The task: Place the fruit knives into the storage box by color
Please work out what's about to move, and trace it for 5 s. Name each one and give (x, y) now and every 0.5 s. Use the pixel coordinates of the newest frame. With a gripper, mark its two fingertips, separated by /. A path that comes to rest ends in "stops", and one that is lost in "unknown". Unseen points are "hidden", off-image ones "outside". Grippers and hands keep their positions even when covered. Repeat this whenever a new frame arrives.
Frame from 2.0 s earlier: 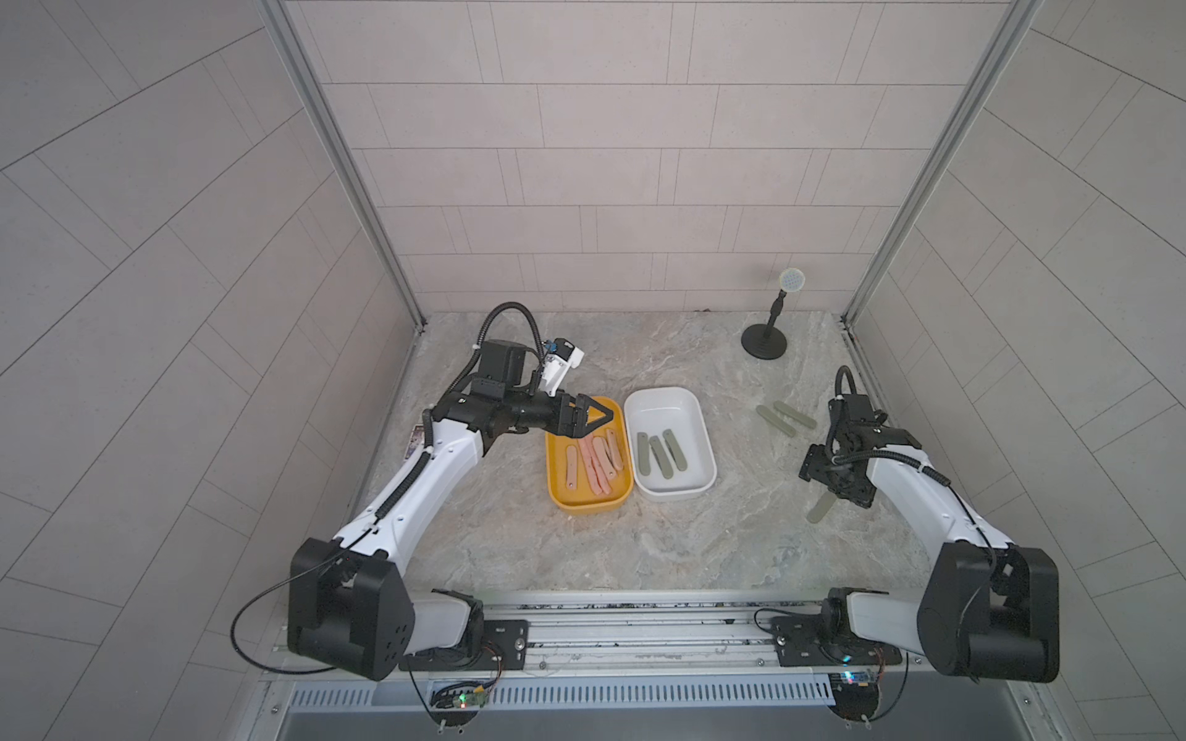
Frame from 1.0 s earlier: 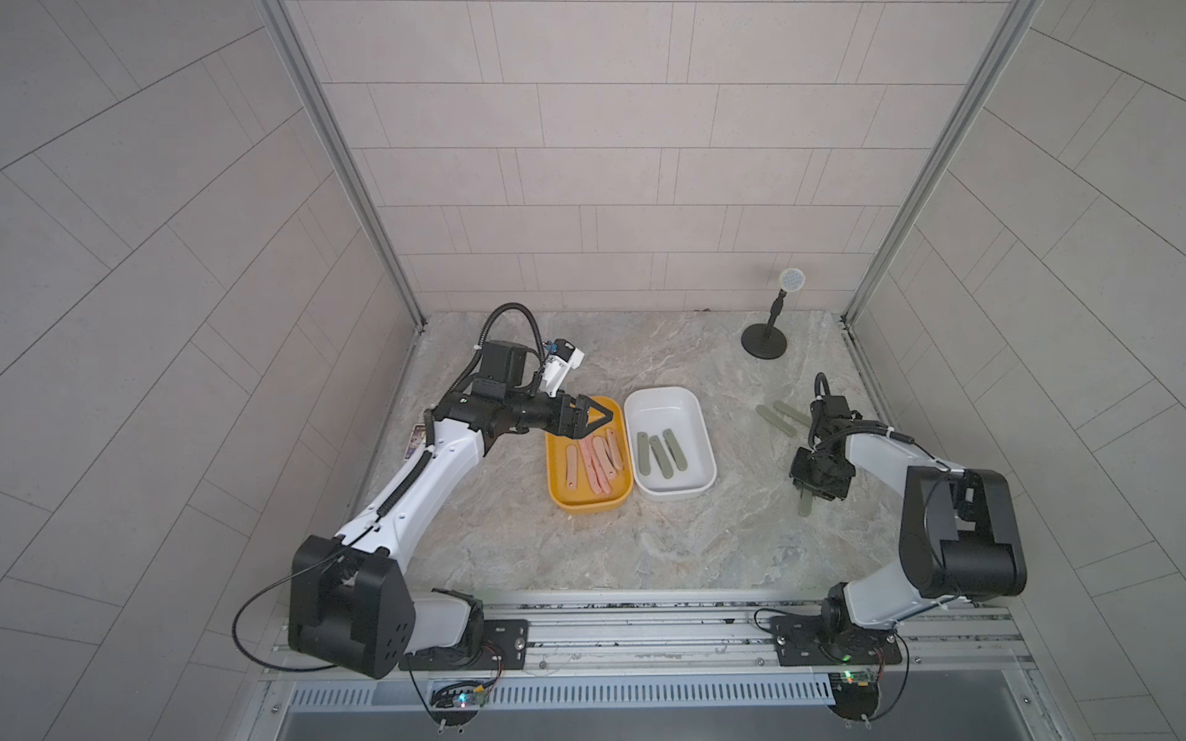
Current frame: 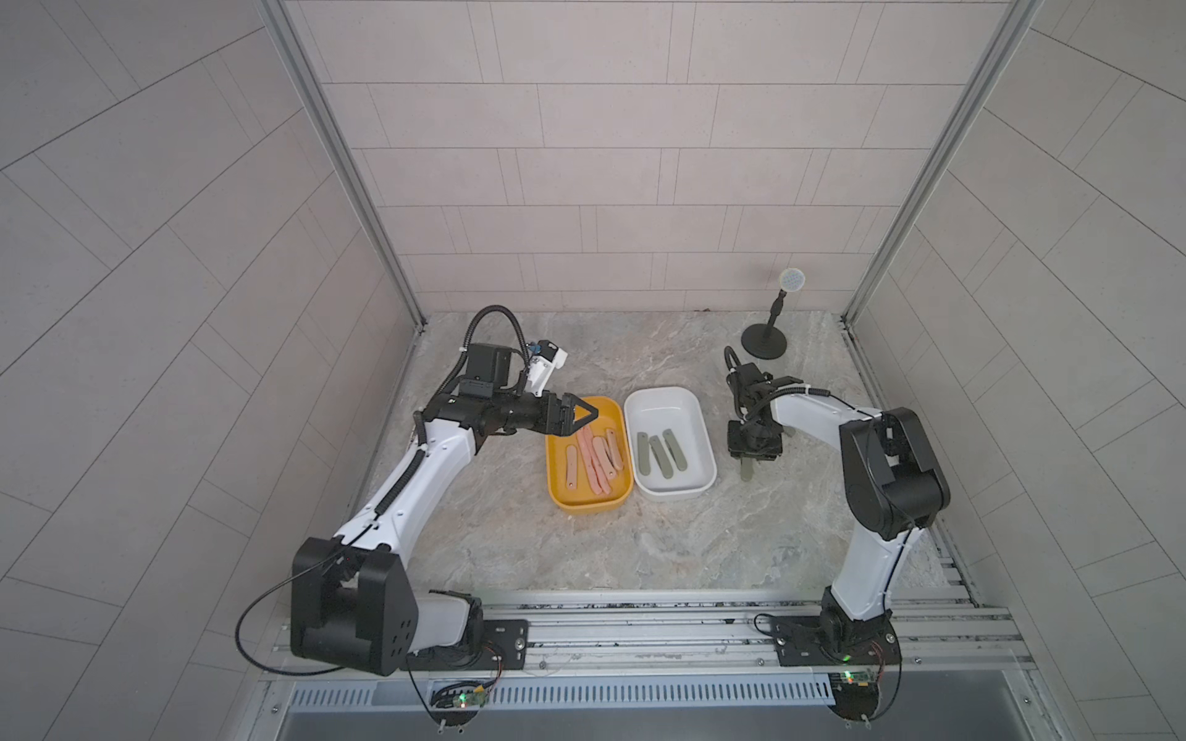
green folding fruit knife: (747, 463) hidden hidden hidden hidden hidden hidden hidden hidden (667, 450) (667, 450)
left gripper: (599, 411)/(597, 415) (598, 414)/(596, 418) (597, 417)/(595, 420) (597, 419)/(595, 422) (597, 419)/(595, 422) (597, 419)/(595, 422) (597, 419)/(595, 422) (590, 414)/(588, 418) (578, 407)/(576, 410) stops
right gripper: (739, 456)/(754, 458) (738, 460)/(753, 462) (737, 465)/(752, 467) (736, 469)/(751, 471) (741, 471)/(756, 472) (743, 474)/(756, 476) (740, 461)/(754, 463) (715, 434)/(728, 436) (682, 444)/(695, 444) (661, 454)/(682, 451) (656, 450)/(686, 448)

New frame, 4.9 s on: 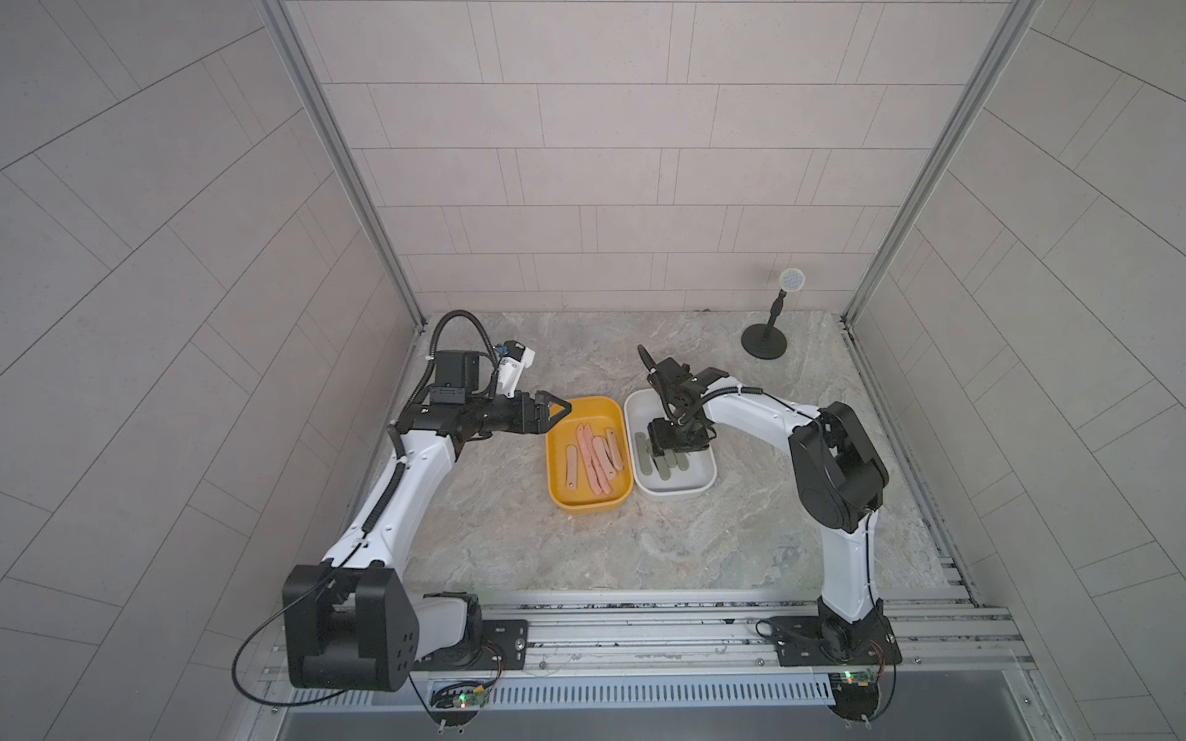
green folding fruit knife: hidden hidden hidden (775, 421) (775, 421) (775, 421) (774, 423) (759, 428) (745, 439) stops
left gripper: (573, 406)/(571, 409) (573, 406)/(571, 409) (597, 408)/(595, 412) stops
right gripper: (654, 454)/(684, 452) (663, 433)/(695, 432) (719, 417)/(752, 420) (755, 410)/(787, 415) (758, 413)/(789, 419) (757, 416)/(785, 421) (759, 419)/(780, 421) (751, 421)/(766, 423) (738, 433)/(753, 433) stops

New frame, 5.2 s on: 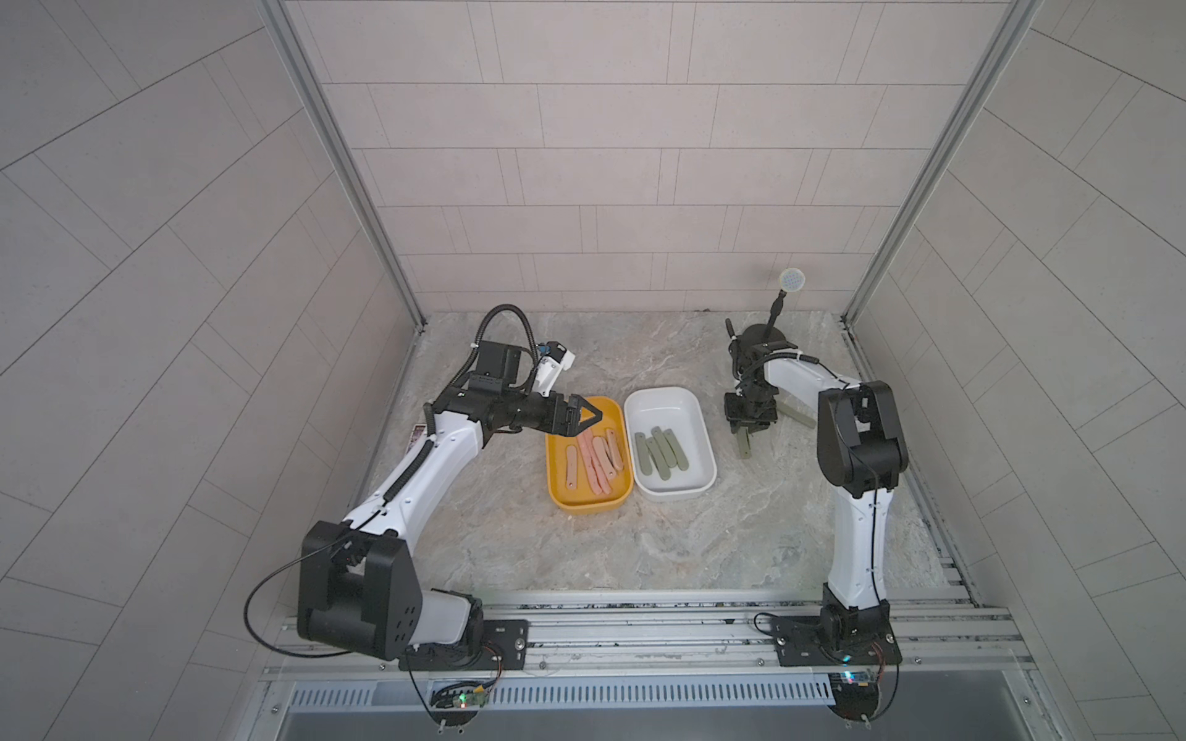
green folding fruit knife: (743, 441) (743, 441) (741, 441) (726, 424) (695, 426) (680, 441) (693, 446) stops
left gripper: (602, 413)/(600, 417) (602, 413)/(600, 417) (602, 413)/(600, 417) (593, 408)/(592, 412) (580, 401)/(579, 405) (574, 398)/(573, 402) (574, 398)/(573, 402) (574, 398)/(573, 402) (587, 400)/(585, 404) (600, 402)/(598, 405) (601, 405)/(599, 409)
right gripper: (736, 430)/(749, 430) (736, 430)/(751, 430) (734, 428)/(747, 428) (717, 411)/(732, 411) (684, 414)/(699, 413) (669, 433)/(684, 432) (667, 435)/(699, 430) (667, 433)/(699, 428) (718, 414)/(748, 416) (768, 395)/(798, 404) (772, 391)/(805, 403)

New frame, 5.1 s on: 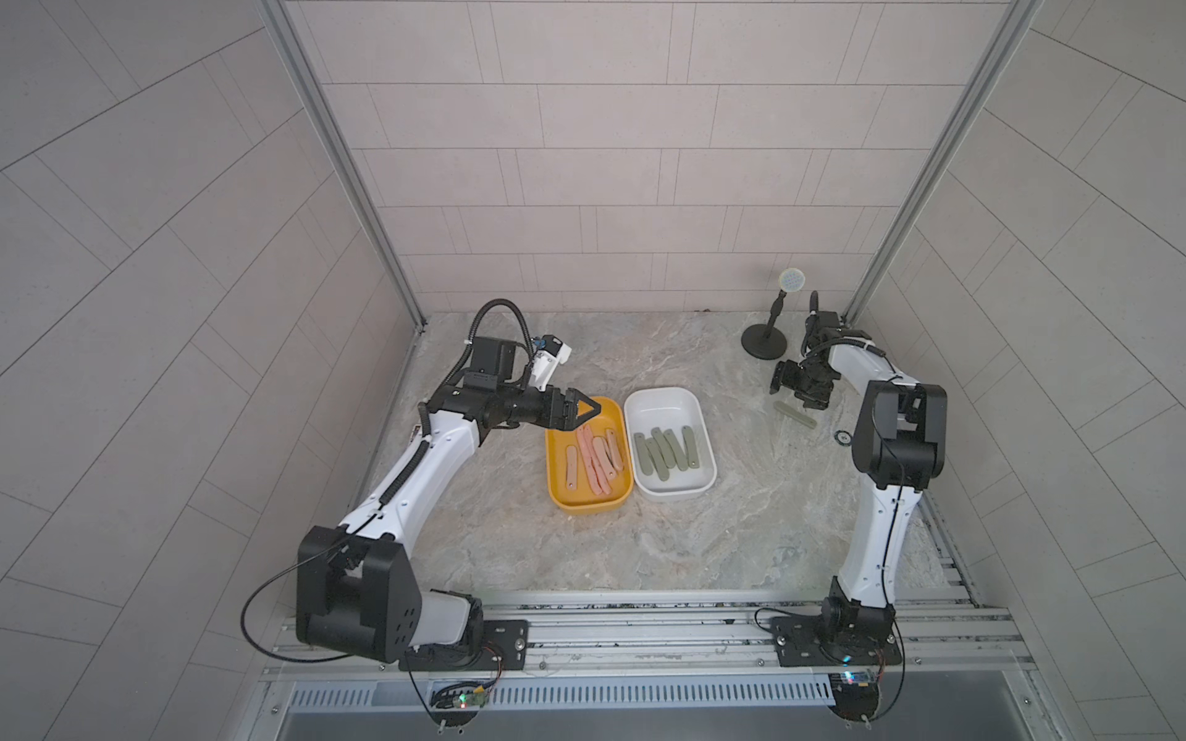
green folding fruit knife: (795, 415) (795, 415) (788, 421) (770, 426) (752, 433) (741, 441) (741, 439) (741, 439) (741, 439) (728, 437) (705, 435)
right gripper: (771, 391)/(804, 404) (767, 402)/(801, 415) (773, 415)/(794, 422) (763, 424)/(777, 427) (744, 432)/(759, 433) (732, 441)/(749, 441) (730, 432)/(747, 432) (732, 428)/(747, 428) (732, 427)/(747, 427) (718, 425)/(733, 424) (695, 423)/(710, 422)

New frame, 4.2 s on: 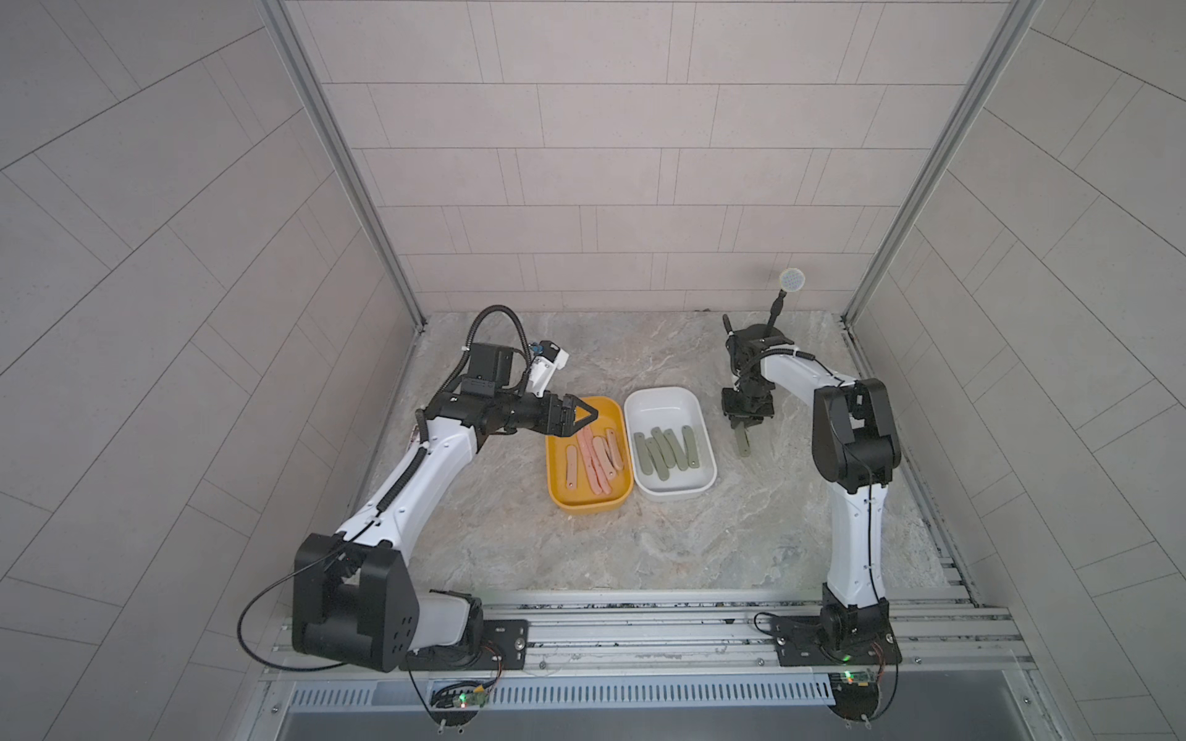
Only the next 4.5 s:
green folding fruit knife: (741, 439) (719, 436) (696, 434) (676, 436) (669, 447) stops
left gripper: (599, 411)/(597, 415) (589, 405)/(587, 409) (579, 399)/(577, 403) (571, 395)/(569, 398) (571, 395)/(569, 398) (549, 389)/(547, 394) (514, 414)/(517, 434) (501, 429)/(507, 461) (514, 419)/(519, 451) (515, 415)/(519, 445)
right gripper: (732, 426)/(747, 426) (709, 424)/(724, 423) (686, 422)/(700, 421) (665, 426)/(680, 424) (653, 436)/(681, 431) (662, 421)/(694, 415) (717, 432)/(744, 429) (763, 441)/(778, 455) (771, 430)/(771, 462) (767, 417)/(765, 446)

